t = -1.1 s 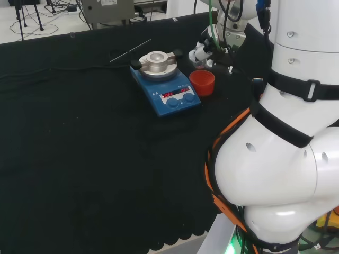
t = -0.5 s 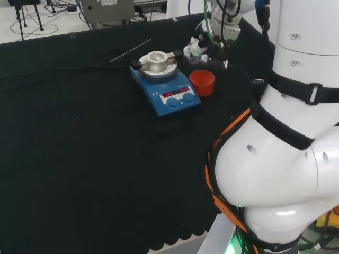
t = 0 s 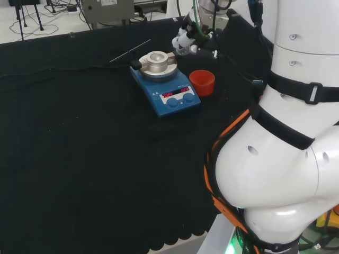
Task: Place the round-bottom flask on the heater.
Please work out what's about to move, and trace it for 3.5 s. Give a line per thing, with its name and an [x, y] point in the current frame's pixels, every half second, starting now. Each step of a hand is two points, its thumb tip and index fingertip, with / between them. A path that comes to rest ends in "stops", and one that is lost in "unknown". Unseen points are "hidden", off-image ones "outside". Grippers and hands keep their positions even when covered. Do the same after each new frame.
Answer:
round-bottom glass flask: [183, 46] [172, 44] [162, 44] [159, 48] [158, 50] stops
robot hand: [191, 49]/[176, 44] [180, 46]/[164, 42] [170, 43]/[155, 41] [167, 46]/[152, 45] [167, 48]/[152, 48] stops

